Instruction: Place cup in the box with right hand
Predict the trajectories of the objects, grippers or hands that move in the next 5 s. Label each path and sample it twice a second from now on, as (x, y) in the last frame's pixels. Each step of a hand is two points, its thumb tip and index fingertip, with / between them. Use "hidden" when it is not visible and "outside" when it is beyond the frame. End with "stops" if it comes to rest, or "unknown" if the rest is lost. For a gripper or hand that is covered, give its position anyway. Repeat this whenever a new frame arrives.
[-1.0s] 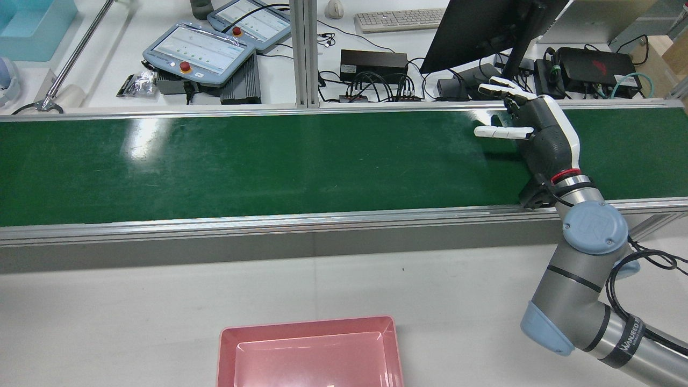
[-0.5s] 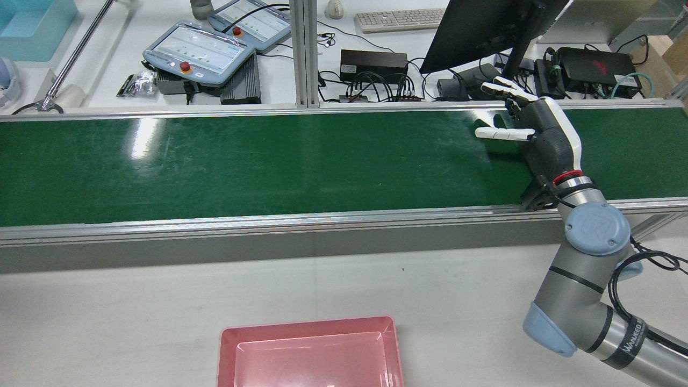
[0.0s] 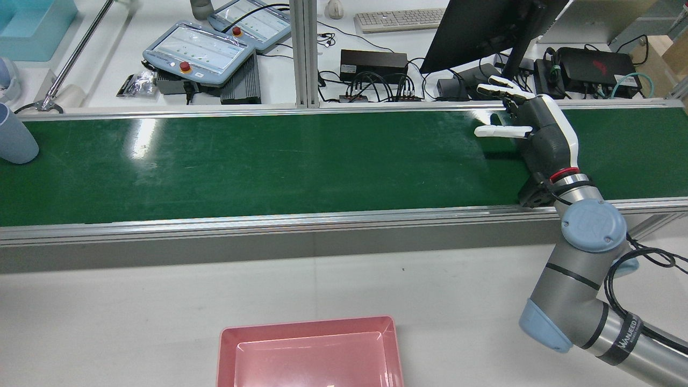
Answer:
light blue plastic cup: (5, 134) (57, 132) (108, 130) (159, 127) (212, 126) (265, 124) (315, 123) (359, 122) (405, 121) (449, 119) (485, 117)
right robot hand: (475, 132)/(477, 86) (475, 129)/(477, 84) (475, 127)/(477, 83) (475, 124)/(477, 81) (476, 122)/(478, 80) (476, 120)/(479, 78) (475, 115)/(479, 76) (472, 123)/(472, 82) (466, 129)/(466, 89) (463, 128)/(467, 91) (474, 125)/(475, 89)

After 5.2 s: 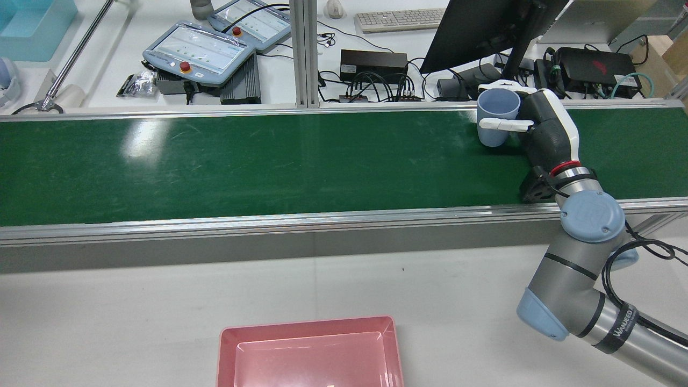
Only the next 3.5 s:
light blue plastic cup: (497, 116) (517, 107) (460, 177) (403, 246) (351, 306) (315, 339) (297, 354) (295, 354)
right robot hand: (479, 124)/(479, 87) (505, 100)/(498, 76) (444, 185)/(435, 147) (384, 270)/(373, 217) (331, 341)/(319, 277) (307, 374)/(292, 298) (345, 344)/(318, 257) (448, 217)/(421, 150)

